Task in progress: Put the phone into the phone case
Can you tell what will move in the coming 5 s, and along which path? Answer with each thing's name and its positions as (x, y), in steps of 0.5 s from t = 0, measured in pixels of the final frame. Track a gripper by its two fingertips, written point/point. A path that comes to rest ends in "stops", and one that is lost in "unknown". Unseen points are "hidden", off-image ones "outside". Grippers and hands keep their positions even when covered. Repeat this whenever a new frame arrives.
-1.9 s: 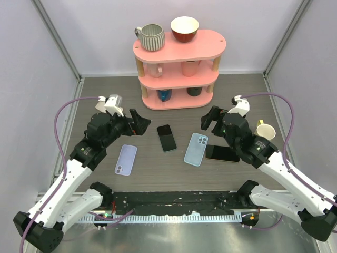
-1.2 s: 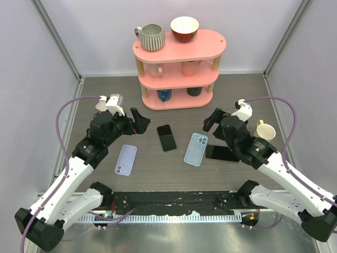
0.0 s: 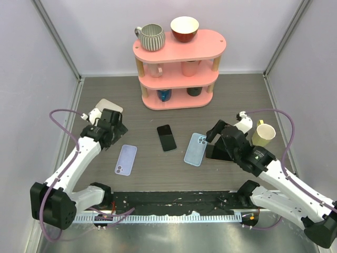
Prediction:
lavender phone case: (126, 160) (126, 160) (126, 160) (126, 160) (129, 166) (129, 170) (129, 171) (128, 171) (127, 165) (136, 158) (140, 159)
robot's left gripper: (110, 143)/(122, 131) (111, 161)/(115, 147) (108, 159)/(115, 146) (118, 147)/(129, 136) (133, 144)/(145, 135) (131, 152)/(141, 141) (116, 167)/(118, 156) (119, 172)/(120, 162) (120, 157)/(120, 156) (142, 148)/(143, 148) (144, 147)/(156, 145)
robot's right gripper: (208, 133)/(224, 140) (206, 136)/(222, 141) (206, 136)/(221, 141) (205, 137)/(221, 142) (207, 137)/(223, 142) (208, 139)/(224, 144) (207, 139)/(222, 144) (208, 139)/(223, 144) (207, 140)/(223, 145) (203, 142)/(219, 146) (195, 141)/(210, 144)

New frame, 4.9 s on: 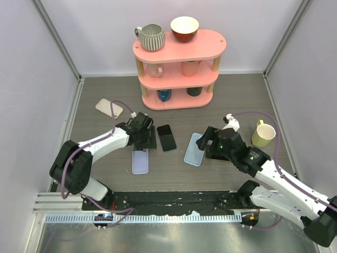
lavender phone case: (140, 159) (140, 159) (140, 159) (140, 159) (140, 159) (140, 159) (140, 159) (140, 159) (146, 157) (150, 156) (150, 156)
black phone: (166, 138) (166, 138) (166, 138) (166, 138) (166, 138) (166, 138) (167, 138) (167, 138) (170, 138) (174, 140) (166, 144)
robot's left gripper: (143, 149)/(155, 147) (149, 127)/(155, 123) (153, 131)/(156, 129) (154, 134)/(157, 132) (158, 136)/(160, 134) (125, 126)/(138, 116) (118, 156)/(130, 148) (126, 162)/(136, 155) (140, 159)/(142, 157) (132, 150)/(146, 141) (106, 148)/(119, 134)
robot's right gripper: (198, 142)/(213, 145) (176, 137)/(189, 137) (170, 137)/(182, 137) (167, 138)/(178, 138) (163, 136)/(177, 136) (161, 138)/(177, 135) (161, 140)/(176, 136) (161, 141)/(175, 136) (164, 140)/(177, 136) (169, 142)/(182, 137) (161, 146)/(175, 140)

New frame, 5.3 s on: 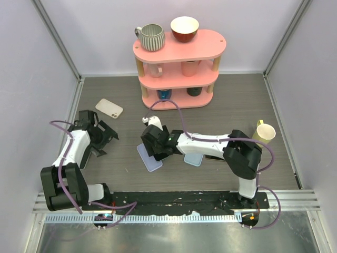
black phone: (157, 147) (151, 154) (150, 155) (149, 154) (148, 154) (148, 154) (148, 154) (148, 154) (148, 154) (150, 152) (150, 151)
robot's left gripper: (106, 153)/(117, 139) (107, 153)/(118, 139) (108, 152)/(119, 139) (109, 152)/(119, 138) (111, 151)/(122, 138) (123, 153)/(132, 144) (135, 157)/(141, 151) (135, 160)/(143, 152) (138, 156)/(145, 148) (141, 153)/(148, 146) (141, 150)/(149, 144)
robot's right gripper: (151, 150)/(164, 143) (144, 158)/(157, 151) (145, 159)/(158, 152) (142, 157)/(156, 151) (141, 156)/(157, 149) (151, 153)/(162, 148) (153, 155)/(159, 152) (155, 154)/(158, 153) (157, 154)/(159, 154) (156, 154)/(158, 154) (154, 153)/(158, 154)

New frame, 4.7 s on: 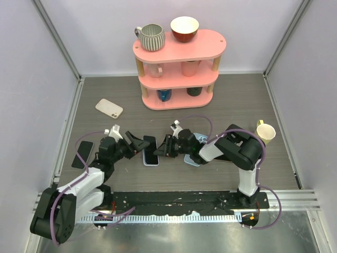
robot's left gripper: (142, 148)/(149, 143) (142, 151)/(149, 145) (137, 152)/(145, 146) (129, 157)/(139, 150) (138, 151)/(145, 145) (140, 148)/(146, 143) (140, 152)/(146, 147) (141, 150)/(146, 145) (144, 145)/(149, 140) (150, 157)/(155, 152) (152, 157)/(154, 155)

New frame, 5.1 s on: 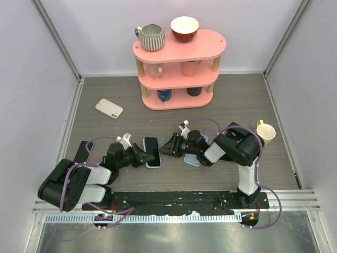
lavender phone case: (152, 152) (153, 148) (156, 148) (158, 149) (160, 153) (163, 156) stops
black phone: (153, 152) (154, 147) (156, 147) (158, 148) (160, 152) (163, 155) stops
robot's left gripper: (153, 158)/(154, 157) (154, 153)/(155, 153) (156, 154)/(157, 153) (159, 154)/(160, 153) (160, 151)/(162, 149) (158, 149)/(161, 147) (159, 147)/(160, 146) (160, 145)/(160, 145) (161, 144)/(162, 143) stops
robot's right gripper: (159, 150)/(163, 152) (161, 149)/(168, 150) (160, 144)/(163, 144) (159, 143)/(160, 143) (162, 148)/(162, 148) (164, 152)/(164, 153) (164, 153)/(165, 154) (163, 151)/(163, 152) (164, 151)/(164, 151) (164, 148)/(164, 150) (167, 138)/(167, 140)

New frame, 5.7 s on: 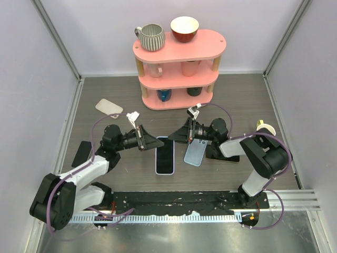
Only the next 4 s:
lavender phone case: (165, 155) (166, 156) (166, 154) (167, 150) stops
black phone: (165, 155) (166, 156) (166, 154) (167, 150) stops
robot's left gripper: (163, 143)/(164, 143) (165, 143)/(165, 143) (165, 143)/(166, 143) (167, 142)/(167, 142) (168, 144)/(168, 144) (169, 143)/(170, 143) (169, 143)/(170, 143) (169, 139)/(169, 139) (166, 134)/(168, 134)
robot's right gripper: (168, 138)/(168, 139) (170, 139)/(170, 139) (169, 137)/(170, 137) (170, 131)/(171, 131) (173, 135)/(173, 135) (174, 135)/(175, 134) (176, 139)/(177, 138) (171, 149)/(172, 148) (170, 150)/(171, 150)

